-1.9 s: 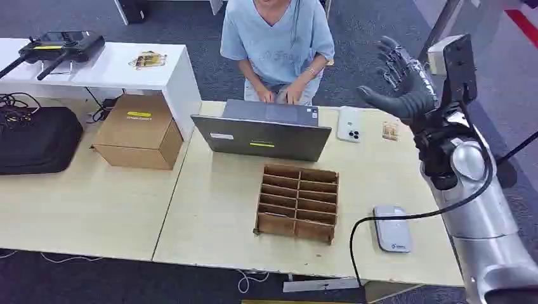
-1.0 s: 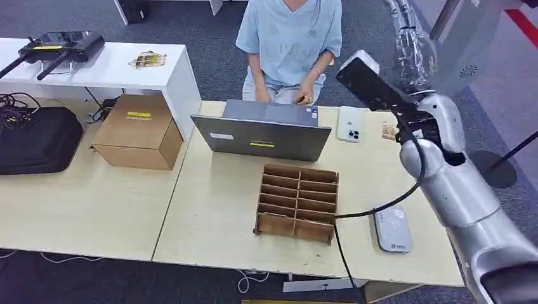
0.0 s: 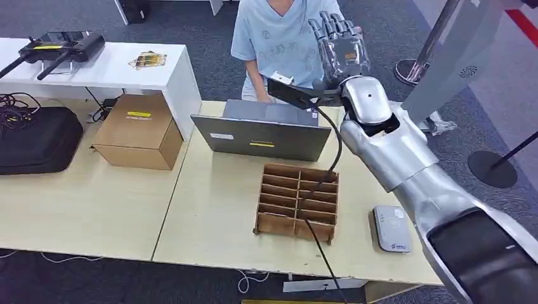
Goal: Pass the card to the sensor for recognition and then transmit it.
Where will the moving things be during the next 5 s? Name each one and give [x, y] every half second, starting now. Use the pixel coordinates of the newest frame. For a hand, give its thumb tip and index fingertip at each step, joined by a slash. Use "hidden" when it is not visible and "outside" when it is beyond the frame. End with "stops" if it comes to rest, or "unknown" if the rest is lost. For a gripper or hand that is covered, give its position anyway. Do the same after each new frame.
yellow printed card: hidden [315, 68] hidden hidden hidden [335, 44] [350, 44] [344, 57] [347, 76] [374, 81] [396, 117]
robot hand: [314, 82]/[310, 21] [318, 85]/[308, 29] [320, 76]/[311, 41] [321, 71]/[315, 46] [324, 64]/[322, 43] [329, 52]/[332, 35] [348, 50]/[350, 34] [348, 54]/[356, 43] [352, 70]/[366, 59] [381, 76]/[395, 67] [403, 112]/[417, 105]
human hand on the right: [323, 70]/[327, 74] [312, 62]/[319, 69] [313, 61]/[321, 66] [317, 60]/[324, 65] [310, 60]/[311, 66] [293, 58]/[285, 68] [282, 88]/[280, 96] [281, 96]/[283, 103] stops

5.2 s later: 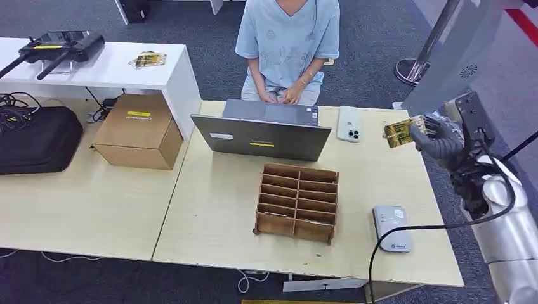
yellow printed card: [405, 131] [435, 138] [453, 159] [452, 170] [449, 183] [440, 198] [428, 216] [419, 225] [409, 229] [397, 225] [394, 223]
robot hand: [412, 127]/[425, 120] [443, 132]/[458, 127] [461, 156]/[477, 149] [459, 166]/[475, 160] [456, 179]/[470, 173] [447, 195]/[459, 188] [434, 212]/[447, 206] [425, 223]/[437, 216] [415, 225]/[426, 218] [403, 222]/[414, 214] [400, 220]/[411, 212]

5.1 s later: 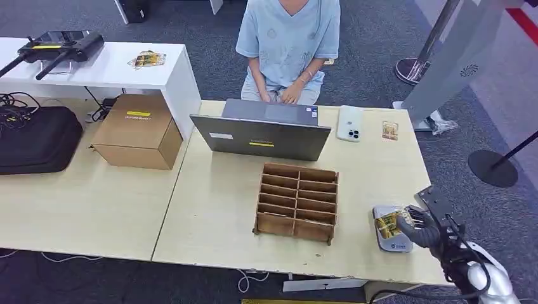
yellow printed card: [394, 223] [393, 231] [396, 230] [398, 229] [397, 228] [398, 224] [402, 222] [407, 226] [416, 230] [422, 218] [448, 166]
robot hand: [399, 220]/[410, 212] [398, 226]/[408, 218] [400, 226]/[411, 219] [403, 226]/[413, 219] [402, 224]/[412, 217] [403, 220]/[414, 214] [408, 217]/[418, 212] [412, 222]/[421, 216] [420, 227]/[427, 220] [426, 214]/[437, 209] [455, 166]/[467, 158]

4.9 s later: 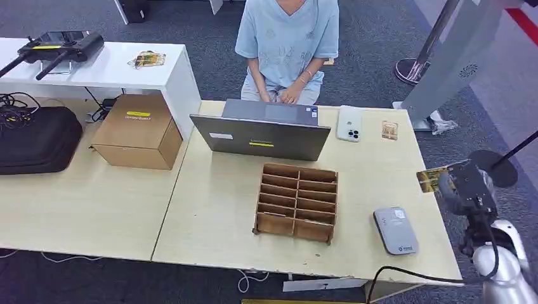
yellow printed card: [438, 178] [488, 120] [451, 57] [389, 33] [346, 39] [333, 48] [323, 49] hidden hidden hidden [280, 75]
robot hand: [444, 175]/[455, 170] [499, 130]/[514, 109] [452, 60]/[465, 43] [388, 33]/[396, 15] [346, 40]/[346, 20] [330, 50]/[330, 32] [319, 51]/[320, 33] [312, 54]/[317, 21] [304, 58]/[313, 10] [317, 77]/[338, 24] [338, 123]/[368, 70]
human hand on the right: [281, 96]/[282, 103] [281, 96]/[282, 103] [280, 96]/[282, 103] [280, 96]/[282, 103] [280, 96]/[282, 102] [303, 77]/[298, 86] [314, 66]/[312, 74] [309, 54]/[300, 60] [303, 43]/[288, 45] [289, 50]/[275, 54] [279, 75]/[271, 81]

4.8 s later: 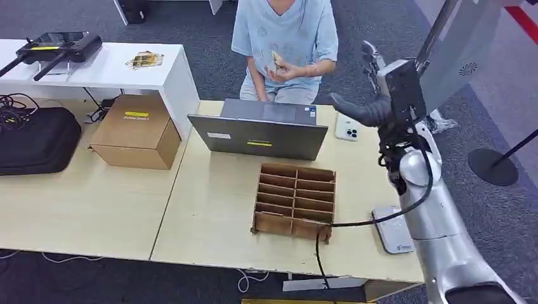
yellow printed card: [277, 61] [283, 97] stops
robot hand: [332, 96]/[364, 43] [348, 163]/[374, 111] [367, 216]/[416, 162] [350, 237]/[385, 181] [344, 251]/[371, 194] [336, 256]/[360, 199] [320, 243]/[334, 190] [305, 234]/[310, 195] [301, 230]/[302, 211] [307, 235]/[308, 213] [312, 239]/[313, 216]
human hand on the right: [277, 62]/[266, 69] [283, 94]/[277, 99] stops

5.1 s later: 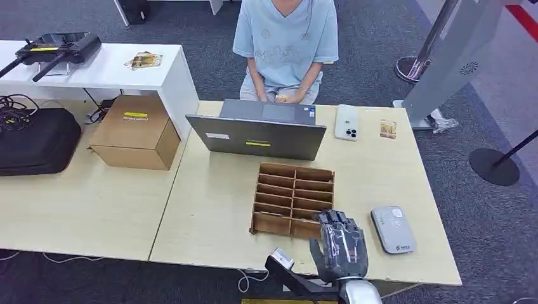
robot hand: [313, 240]/[314, 217] [316, 240]/[318, 221] [317, 240]/[318, 223] [316, 237]/[316, 221] [312, 231]/[311, 219] [306, 231]/[305, 217] [300, 231]/[298, 215] [302, 231]/[299, 216] [304, 232]/[302, 218] [303, 231]/[301, 217] [299, 229]/[297, 213]

